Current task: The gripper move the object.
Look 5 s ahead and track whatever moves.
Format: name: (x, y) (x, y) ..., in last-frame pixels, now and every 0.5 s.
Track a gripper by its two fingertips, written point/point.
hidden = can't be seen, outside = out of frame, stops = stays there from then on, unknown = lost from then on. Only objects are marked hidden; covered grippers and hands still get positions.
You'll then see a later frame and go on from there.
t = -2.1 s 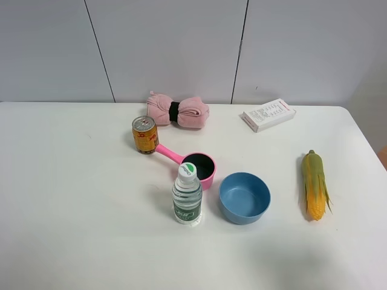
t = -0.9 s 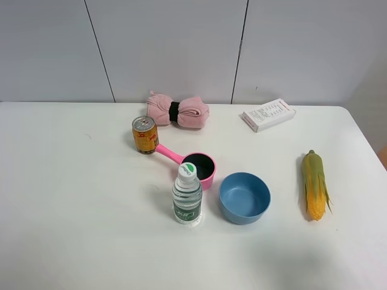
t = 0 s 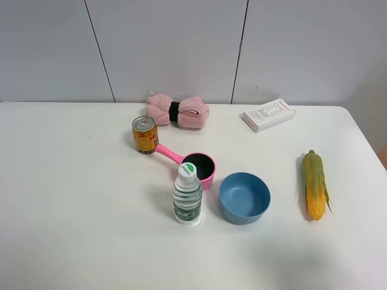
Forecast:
yellow corn cob with green husk: (315, 185) (315, 185) (315, 185) (315, 185) (315, 185) (315, 185) (315, 185) (313, 186) (311, 186) (310, 185) (313, 171)
black robot gripper: outside outside outside outside (340, 141)/(385, 144) (322, 150)/(371, 153) (309, 163)/(351, 164) (305, 171)/(339, 172) (302, 178)/(328, 179) (300, 182)/(322, 182) (303, 168)/(324, 169)

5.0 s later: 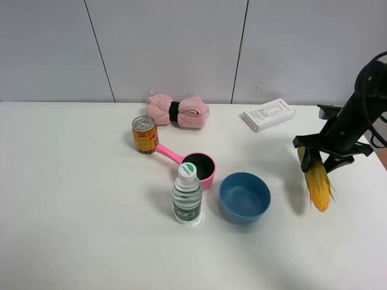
yellow corn cob with green husk: (314, 175) (299, 129) (233, 76) (188, 80) (137, 96) (110, 117) (108, 138) (111, 161) (115, 172) (117, 178) (118, 178)
black robot gripper: (304, 172)/(325, 173) (289, 127)/(311, 126) (223, 81)/(244, 74) (178, 90)/(196, 81) (123, 108)/(140, 103) (96, 134)/(114, 126) (94, 153)/(110, 145) (97, 175)/(112, 165) (100, 186)/(115, 175) (103, 191)/(117, 180) (103, 191)/(117, 180)

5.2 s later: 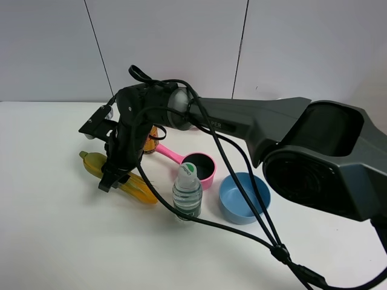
black robot gripper: (103, 191)/(117, 180) (105, 187)/(120, 182) (104, 185)/(119, 183) (98, 173)/(115, 181) (90, 133)/(110, 148) (122, 88)/(140, 97) (205, 58)/(232, 48) (278, 67)/(318, 54) (338, 107)/(361, 105) outside outside

